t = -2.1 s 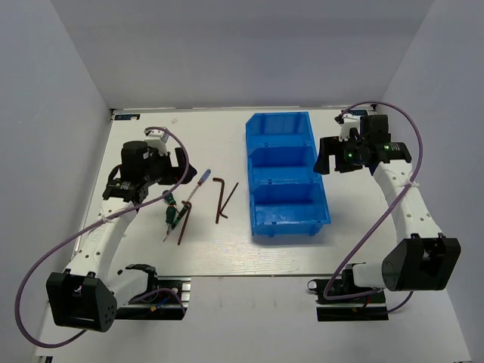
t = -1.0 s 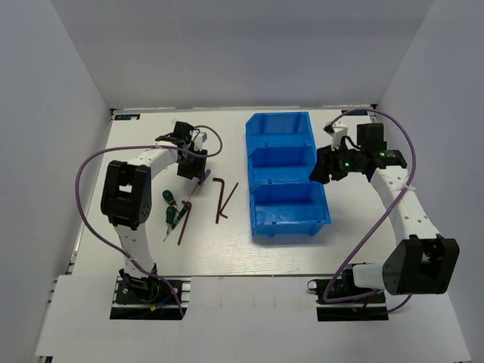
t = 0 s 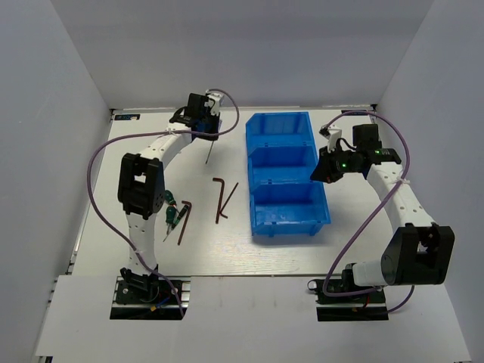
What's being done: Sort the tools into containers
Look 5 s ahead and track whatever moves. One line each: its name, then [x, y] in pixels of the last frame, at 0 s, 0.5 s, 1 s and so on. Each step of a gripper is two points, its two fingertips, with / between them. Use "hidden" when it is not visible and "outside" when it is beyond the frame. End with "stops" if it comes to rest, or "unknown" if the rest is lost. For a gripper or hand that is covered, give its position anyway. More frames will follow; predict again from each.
blue-handled screwdriver: [215, 138] [252, 114] [269, 115] [287, 141] hidden hidden hidden hidden hidden hidden hidden
thin black and green screwdriver: [178, 219] [178, 219] [178, 219] [178, 219] [178, 219] [178, 219] [177, 219] [178, 218] [197, 189] [239, 120] [264, 112]
robot's left gripper: [217, 136]/[218, 137] [255, 113]/[256, 114] [271, 112]/[273, 114] [261, 111]/[263, 113] [192, 167]/[204, 168] [186, 210]/[194, 211] [180, 210]/[188, 211] [182, 208]/[186, 209] [197, 182]/[200, 183] [244, 104]/[246, 105] [271, 91]/[273, 92]
robot's right gripper: [311, 177]/[311, 177] [307, 178]/[307, 178] [306, 179]/[306, 179] [302, 172]/[306, 167] [273, 160]/[279, 147] [272, 162]/[272, 162] [276, 171]/[276, 171] [279, 172]/[279, 172] [283, 171]/[283, 171] [289, 168]/[289, 168] [297, 176]/[299, 172]

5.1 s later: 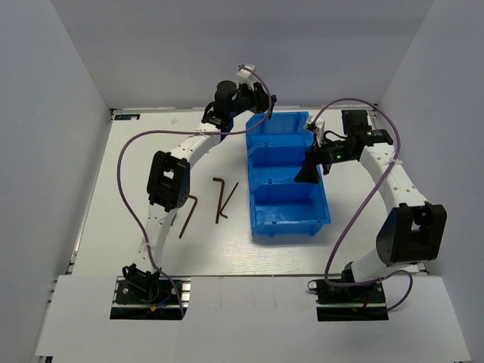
thin black and green screwdriver: [271, 110] [286, 141] hidden hidden hidden hidden hidden hidden hidden hidden hidden
large brown hex key: [220, 198] [220, 198] [220, 198] [220, 198] [222, 197] [225, 194] [231, 164] [262, 146] [280, 166] [272, 175] [272, 175]
medium brown hex key: [189, 215] [189, 215] [189, 215] [189, 215] [189, 215] [189, 215] [189, 215] [189, 215] [191, 215] [214, 196] [259, 163]
small brown hex key: [228, 201] [228, 201] [228, 201] [228, 201] [235, 200] [243, 198] stops
robot's left gripper: [271, 98]/[276, 99] [256, 121]/[257, 121] [188, 166]/[200, 165] [175, 202]/[190, 201] [176, 209]/[191, 208] [180, 213]/[195, 213] [184, 214]/[196, 216] [190, 208]/[197, 209] [196, 206]/[197, 206] [215, 197]/[215, 197] [272, 144]/[272, 144]
robot's right gripper: [294, 179]/[301, 166] [289, 145]/[291, 143] [227, 167]/[233, 159] [219, 188]/[227, 184] [219, 192]/[223, 189] [222, 189]/[222, 189] [222, 153]/[222, 153] [261, 133]/[261, 133] [275, 162]/[279, 145] [286, 156]/[294, 141] [301, 154]/[301, 154]

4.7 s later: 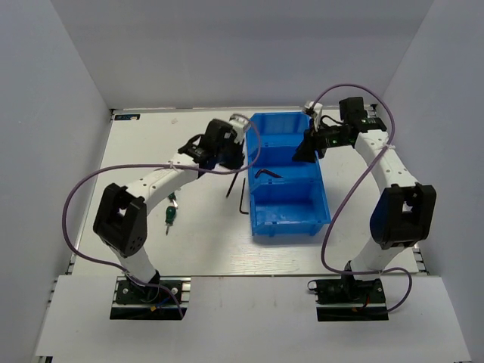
medium brown hex key: [234, 177] [272, 160] [293, 169] stops
robot's left gripper: [242, 163]/[242, 163] [281, 153]/[281, 153] [263, 137]/[263, 137] [235, 186]/[243, 188] [233, 196]/[242, 198] [235, 197]/[244, 198] [238, 199]/[246, 200] [241, 204]/[250, 205] [239, 207]/[245, 208] [230, 207]/[236, 208] [225, 204]/[232, 206]
robot's right gripper: [292, 158]/[296, 152] [302, 159]/[304, 154] [302, 161]/[302, 159] [302, 157]/[305, 154] stops

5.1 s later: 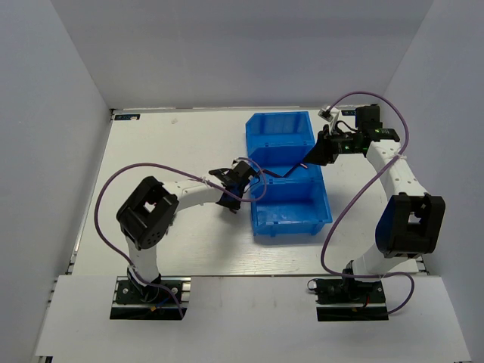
small brown hex key: [236, 197] [237, 193] [229, 197] [239, 187] [239, 187] [240, 187] [241, 187] [241, 187] [239, 186] [227, 188] [225, 176]
robot's left gripper: [225, 204]/[232, 206] [233, 199]/[233, 199] [225, 203]/[225, 203] [237, 175]/[237, 175] [239, 171]/[244, 173] [228, 192]/[235, 195] [234, 185]/[240, 188] [237, 187]/[243, 189] [237, 188]/[240, 190] [231, 192]/[231, 192] [222, 182]/[222, 182]

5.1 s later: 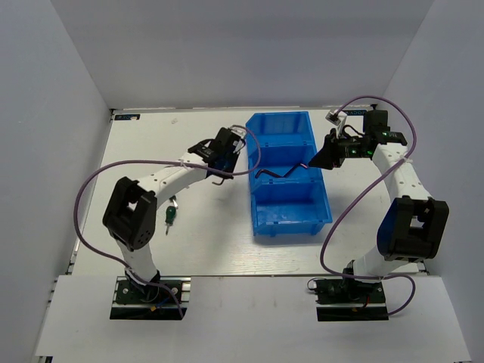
stubby green screwdriver: [170, 195] [170, 195] hidden [170, 195] [174, 190] [184, 176] [255, 169] [278, 199] [293, 219] [293, 219] hidden
small brown hex key: [225, 171] [261, 149] [281, 173] stops
robot's left gripper: [227, 173]/[227, 173] [262, 152]/[262, 152] [270, 159]/[275, 162] [191, 163]/[204, 161] [162, 196]/[177, 189] [182, 180]/[186, 179] [264, 178]/[265, 180] [273, 196]/[276, 203] [209, 176]/[221, 177] [134, 183]/[153, 171] [124, 192]/[142, 180]
robot's right gripper: [309, 163]/[312, 160] [309, 163]/[312, 160] [311, 165]/[321, 155] [294, 173]/[300, 160] [276, 174]/[282, 159] [282, 170]/[282, 170] [298, 157]/[298, 157] [293, 162]/[304, 147] [260, 159]/[260, 159] [181, 209]/[195, 197] [160, 213]/[176, 209]

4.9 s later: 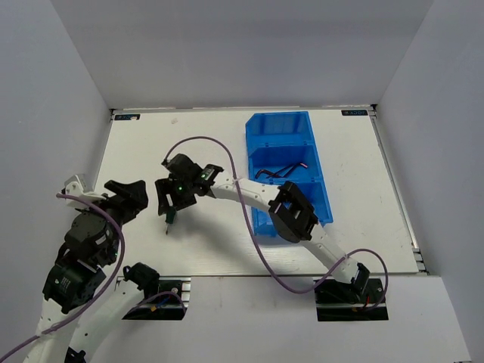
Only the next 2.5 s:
stubby green screwdriver: hidden hidden hidden [293, 218] [292, 218] [279, 218]
stubby green screwdriver: [170, 218] [170, 219] [181, 218] [228, 179] [290, 206] [305, 214]
robot's left gripper: [123, 191]/[142, 180] [122, 201]/[139, 190] [147, 200]/[151, 198] [170, 201]/[173, 200] [195, 199]/[209, 196] [203, 193]/[218, 192]
robot's right gripper: [159, 213]/[176, 209] [165, 215]/[176, 212] [176, 220]/[183, 215] [227, 179]/[226, 171] [288, 213]/[285, 204] [287, 203]/[288, 183]

